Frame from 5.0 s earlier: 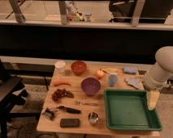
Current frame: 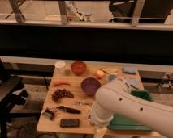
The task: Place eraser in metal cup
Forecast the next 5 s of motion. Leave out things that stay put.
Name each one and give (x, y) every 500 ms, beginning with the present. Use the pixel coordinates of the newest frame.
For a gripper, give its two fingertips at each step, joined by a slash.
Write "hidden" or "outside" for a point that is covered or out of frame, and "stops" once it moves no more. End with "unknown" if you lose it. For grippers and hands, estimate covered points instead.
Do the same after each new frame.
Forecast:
robot's right gripper: outside/(88, 113) outside/(83, 115) outside/(79, 117) outside/(72, 118) outside/(68, 118) outside/(64, 118) outside/(62, 118) outside/(60, 117) stops

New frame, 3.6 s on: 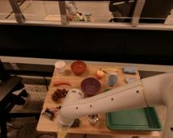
robot's right gripper: outside/(60, 116) outside/(60, 115) outside/(60, 116) outside/(61, 115) (65, 136)/(64, 114) (67, 136)/(65, 114) (69, 136)/(66, 115) (70, 136)/(67, 115) (71, 136)/(68, 115) (70, 133)/(69, 118) (70, 132)/(69, 119)

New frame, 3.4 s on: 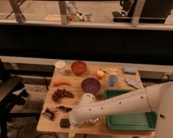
black rectangular eraser: (70, 123) (70, 123) (70, 123) (69, 125) (69, 125) (67, 125) (68, 124) (71, 122) (76, 120) (80, 118) (82, 117)
robot's right gripper: (70, 136)/(67, 115) (70, 136)/(68, 115) (70, 134)/(69, 117) (70, 133)/(69, 118) (70, 127)/(70, 122) (68, 125)/(68, 123) (68, 124)/(68, 121) (72, 121)/(71, 119) (76, 120)/(76, 117) (81, 118)/(81, 115) (84, 117)/(84, 114)

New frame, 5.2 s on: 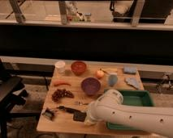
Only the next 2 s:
black rectangular eraser: (84, 117) (86, 116) (89, 116) (91, 116) (91, 116)
robot's right gripper: (85, 116)/(85, 114) (88, 116)/(88, 113) (90, 115)/(90, 112) (92, 115)/(92, 113) (93, 117)/(93, 111)

